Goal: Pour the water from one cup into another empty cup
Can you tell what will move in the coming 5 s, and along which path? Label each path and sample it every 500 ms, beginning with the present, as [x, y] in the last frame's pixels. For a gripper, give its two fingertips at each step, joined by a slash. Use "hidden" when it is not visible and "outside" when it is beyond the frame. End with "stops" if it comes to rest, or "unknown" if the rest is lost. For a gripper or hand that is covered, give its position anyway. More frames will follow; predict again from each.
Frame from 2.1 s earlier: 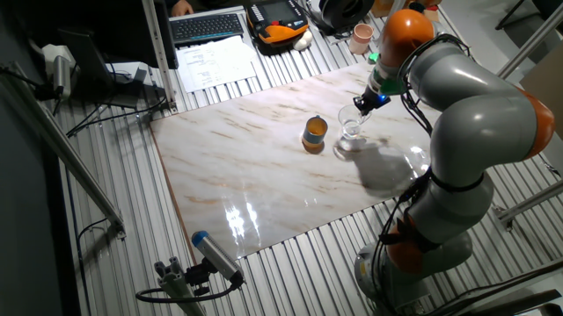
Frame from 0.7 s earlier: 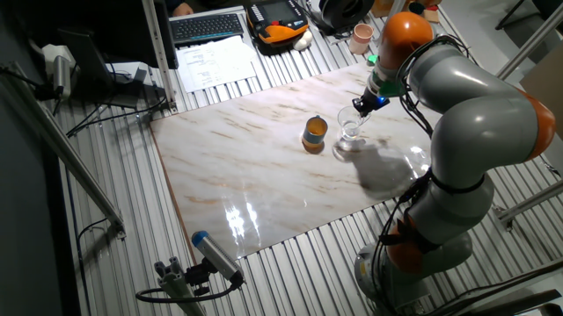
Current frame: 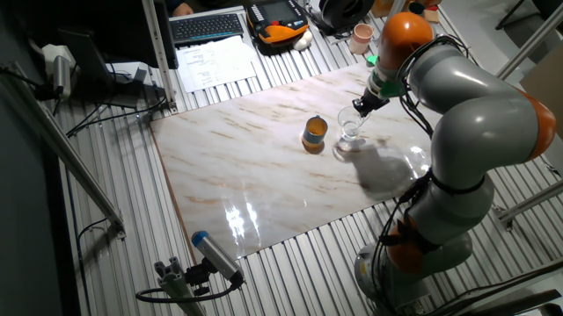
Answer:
clear plastic cup: [351, 122] [351, 122] [350, 121] [348, 117] [346, 114] [343, 113] [341, 112] [339, 111] stops
gripper: [360, 115]/[361, 115] [360, 115]/[361, 114] [359, 113]/[360, 113] [357, 106]/[358, 106] [355, 105]/[356, 105] [351, 105]/[352, 105] [349, 103]/[350, 103] [347, 103]/[348, 103] [345, 103]/[346, 103] stops

